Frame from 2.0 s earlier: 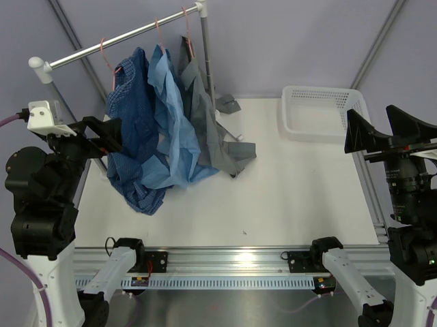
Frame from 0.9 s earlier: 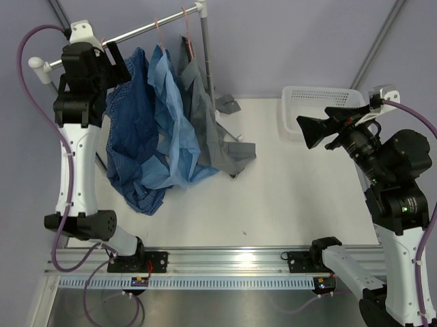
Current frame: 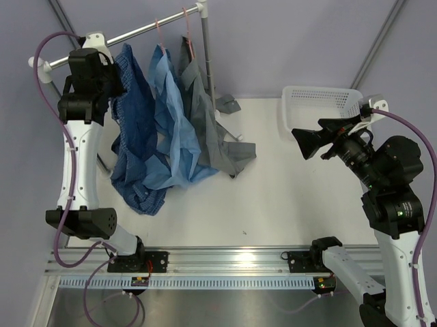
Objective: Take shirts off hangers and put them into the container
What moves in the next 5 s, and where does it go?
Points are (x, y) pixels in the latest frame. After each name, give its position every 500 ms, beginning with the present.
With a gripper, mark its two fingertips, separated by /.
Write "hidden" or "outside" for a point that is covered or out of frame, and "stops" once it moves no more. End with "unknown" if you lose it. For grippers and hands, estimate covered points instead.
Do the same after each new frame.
dark blue checked shirt: (137, 134) (144, 144) (150, 155) (158, 160) (167, 155) (177, 150) (218, 163) (222, 173) stops
pink wire hanger: (119, 78) (134, 92) (150, 107) (161, 114) (166, 109) (170, 103) (250, 114) (280, 129) stops
light blue shirt: (175, 129) (178, 129) (181, 129) (185, 130) (192, 133) (198, 136) (201, 136) (203, 133) stops
pink wire hanger: (165, 60) (167, 60) (169, 59) (172, 59) (176, 57) (180, 55) stops
grey shirt: (210, 119) (211, 119) (212, 119) (213, 119) (213, 118) (214, 117) (212, 113) (209, 109) stops
robot's left gripper: (119, 81)/(119, 81) (115, 94)/(116, 94) (143, 126)/(143, 126) (178, 118)/(178, 118) (177, 112)/(178, 112) (156, 119)/(156, 119) (247, 120)/(247, 121) (280, 135)/(280, 136) stops
robot's right gripper: (294, 129)/(318, 119) (293, 129)/(317, 120) (284, 128)/(306, 118) (276, 133)/(296, 122) (275, 135)/(294, 124) (277, 133)/(296, 122) (294, 126)/(319, 111) (292, 121)/(313, 108) (280, 111)/(292, 105) (275, 113)/(283, 107) (274, 112)/(276, 110)

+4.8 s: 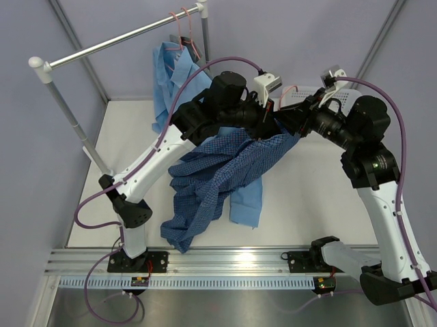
dark blue checked shirt: (222, 174) (227, 175) (233, 176) (238, 177) (241, 175) (245, 173) (246, 172) (247, 171) (249, 171) (256, 182) (262, 193)
pink wire hanger: (280, 127) (283, 128) (287, 129) (290, 131) (292, 132) (295, 133) (292, 129) (289, 123) (285, 118) (285, 127) (285, 136)
robot's left gripper: (281, 133)/(281, 133) (268, 127)/(278, 137) (252, 119)/(267, 134) (259, 131)/(267, 137) (260, 133)/(261, 133) (237, 140)/(237, 140) (217, 146)/(218, 146) (221, 144)/(221, 145) (224, 153)/(225, 154) (213, 149)/(230, 166) (223, 134)/(236, 155)
robot's right gripper: (274, 113)/(280, 109) (278, 112)/(278, 112) (287, 111)/(287, 111) (287, 111)/(287, 111) (289, 113)/(289, 113) (299, 116)/(299, 116) (308, 109)/(308, 109) (302, 109)/(302, 109) (307, 99)/(307, 99) (313, 100)/(313, 100) (293, 116)/(293, 116)

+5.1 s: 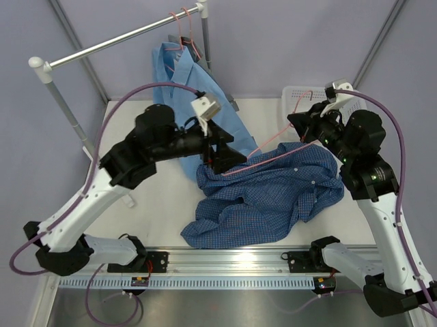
pink wire hanger: (285, 138) (284, 136) (282, 136) (248, 108) (148, 85) (139, 83) (127, 79) (121, 80) (125, 78) (131, 80) (133, 79)
robot's left gripper: (234, 139)/(246, 157) (249, 153)/(257, 162) (250, 158)/(250, 158) (215, 143)/(215, 143) (136, 135)/(136, 135) (133, 141)/(133, 141) (140, 115)/(140, 115) (134, 115)/(134, 115) (128, 124)/(151, 118) (124, 123)/(154, 118) (131, 130)/(160, 128)
robot's right gripper: (291, 115)/(291, 115) (287, 112)/(287, 112) (285, 114)/(287, 113) (284, 133)/(306, 113) (285, 140)/(306, 120) (278, 136)/(298, 119) (275, 147)/(294, 131) (272, 148)/(291, 134) (270, 151)/(290, 148) (278, 166)/(298, 178) (282, 172)/(294, 184)

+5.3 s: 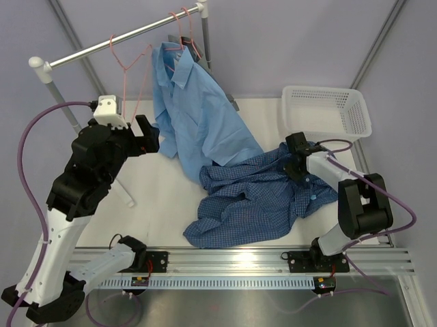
dark blue checked shirt: (264, 195) (311, 123) (338, 78) (330, 96) (322, 111) (319, 113) (318, 113) (323, 114) (328, 114) stops
robot's left gripper: (128, 131)/(158, 129) (127, 131)/(157, 130) (131, 131)/(160, 130) (136, 133)/(164, 133) (139, 137)/(167, 136) (140, 140)/(168, 139) (140, 140)/(168, 139) (139, 141)/(166, 140) (136, 144)/(164, 143) stops
robot's right gripper: (290, 176)/(290, 176) (342, 70)/(342, 70) outside (355, 59)/(355, 59) (340, 91)/(340, 91) (322, 118)/(329, 122) (318, 78)/(338, 83) (278, 105)/(296, 104) (275, 110)/(292, 107) (279, 112)/(290, 109) (282, 109)/(286, 108)

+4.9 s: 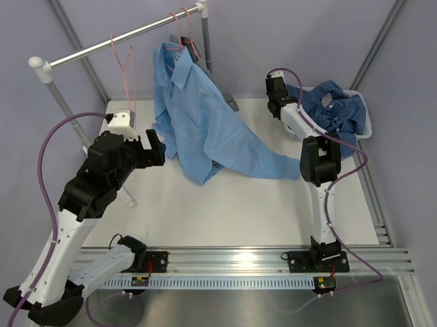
robot's right gripper: (282, 109)/(287, 108) (280, 104)/(283, 104) (292, 105)/(292, 105) (326, 114)/(326, 114) (317, 115)/(327, 118) (347, 122)/(361, 138) (333, 139)/(345, 153) (336, 146)/(338, 148) (344, 99)/(344, 99) (318, 118)/(318, 118) (324, 98)/(331, 104)

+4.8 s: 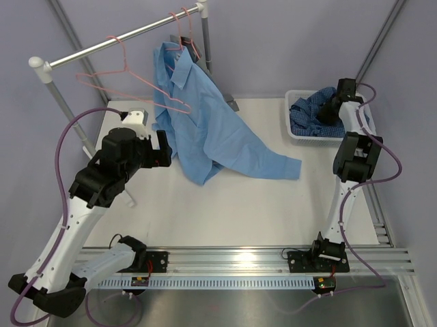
robot's left gripper: (144, 149)/(171, 150) (143, 147)/(170, 147) (141, 147)/(169, 147) (141, 147)/(168, 148) (139, 145)/(167, 146) (135, 144)/(163, 144) (131, 149)/(159, 149) stops
robot's right gripper: (318, 117)/(323, 121) (330, 72)/(339, 77) (319, 97)/(327, 102) (320, 108)/(328, 113) (323, 68)/(340, 73) (233, 94)/(248, 82) (198, 114)/(211, 102) (189, 80)/(205, 65) (187, 98)/(200, 84) (189, 91)/(204, 77) (193, 82)/(209, 69)

